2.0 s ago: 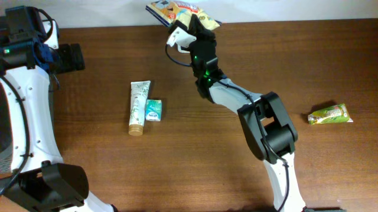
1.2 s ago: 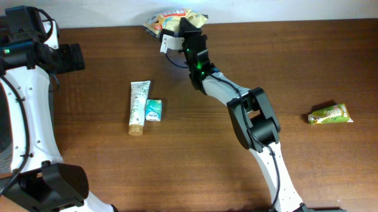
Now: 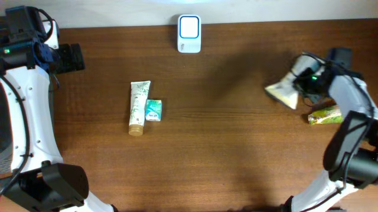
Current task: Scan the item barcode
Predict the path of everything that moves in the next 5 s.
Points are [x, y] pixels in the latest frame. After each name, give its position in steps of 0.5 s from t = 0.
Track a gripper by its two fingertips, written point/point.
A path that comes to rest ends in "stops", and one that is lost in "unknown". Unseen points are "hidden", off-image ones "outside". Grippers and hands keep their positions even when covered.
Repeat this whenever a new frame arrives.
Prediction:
cream snack bag: [292, 81] [316, 95] [320, 95] stops
small teal tissue pack: [154, 110] [154, 110] [154, 110] [153, 112] [169, 103] [192, 87] [214, 70] hidden [190, 16] [190, 21] [189, 29]
robot's right gripper: [295, 85]/[295, 85] [318, 75]/[333, 91] [177, 80]/[192, 82] [152, 111]/[160, 111] [175, 105]/[176, 105] [198, 86]/[198, 86] [226, 64]/[226, 64] [196, 81]/[196, 81] outside [189, 20]/[189, 19] [185, 39]/[185, 39]

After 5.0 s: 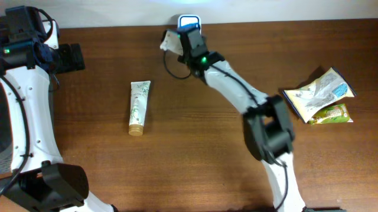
small teal tissue pack: [189, 29] [265, 73] [304, 94] stops
white tube with gold cap: [138, 108] [138, 108] [138, 108] [138, 108] [139, 108] [148, 111] [165, 113] [174, 111] [191, 106] [192, 105] [198, 109]
robot's right gripper: [185, 39]/[185, 39] [292, 72]/[292, 72] [304, 82]/[319, 90] [164, 75]/[187, 73] [126, 111]/[144, 105] [147, 113]/[157, 110] [166, 118]/[167, 118] [177, 117]/[184, 116] [176, 94]/[190, 86] [173, 91]/[185, 81] [184, 90]/[184, 90]

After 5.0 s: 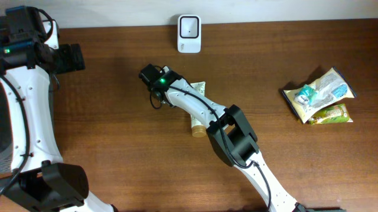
white tube with gold cap: [198, 109] [198, 112] [198, 112] [203, 113] [213, 114] [203, 123] [192, 128] [192, 128] [193, 127] [194, 127] [194, 109]
robot's right gripper: [184, 90]/[184, 90] [181, 97]/[193, 88] [200, 86]/[213, 88] [192, 96]/[199, 99] [200, 99]/[200, 99] [188, 110]/[188, 109] [166, 126]/[178, 119] [193, 109]/[213, 105] [189, 127]/[190, 127] [195, 145]/[195, 145] [213, 106]/[213, 106]

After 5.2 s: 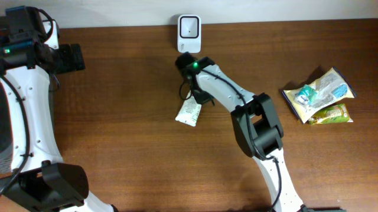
white tube with gold cap: [194, 100] [191, 97] [194, 97] [190, 95] [191, 95] [191, 94] [206, 68] [204, 42] [197, 16] [199, 19] [202, 21]
robot's right gripper: [211, 94]/[211, 94] [202, 79]/[204, 79] [191, 95]/[199, 96] [197, 85]/[213, 88] [188, 93]/[199, 95] [190, 94]/[191, 94] [208, 63]/[208, 63] [223, 28]/[223, 28] [197, 16]/[197, 15] [201, 24]/[201, 23] [204, 22]/[204, 22]

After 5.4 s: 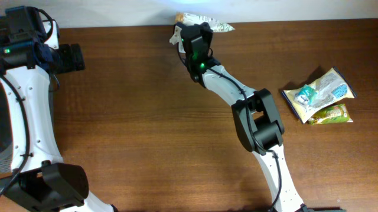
white tube with gold cap: [204, 22] [234, 58] [264, 94] [291, 108] stops
robot's right gripper: [203, 23]/[203, 23] [209, 48]/[209, 48] [269, 100]/[269, 100] [282, 104]/[297, 102] [278, 53]/[320, 44] [312, 89]/[364, 82] [298, 86]/[344, 80] [267, 123]/[299, 118] [261, 129]/[291, 125] stops

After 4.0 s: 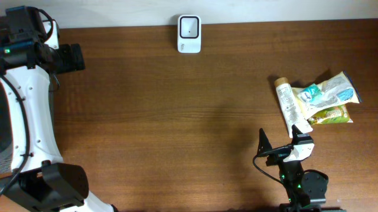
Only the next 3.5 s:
robot's left gripper: [43, 65]/[78, 59] [43, 65]/[78, 59] [38, 67]/[78, 61] [83, 122]/[117, 121] [80, 138]/[114, 133] stops

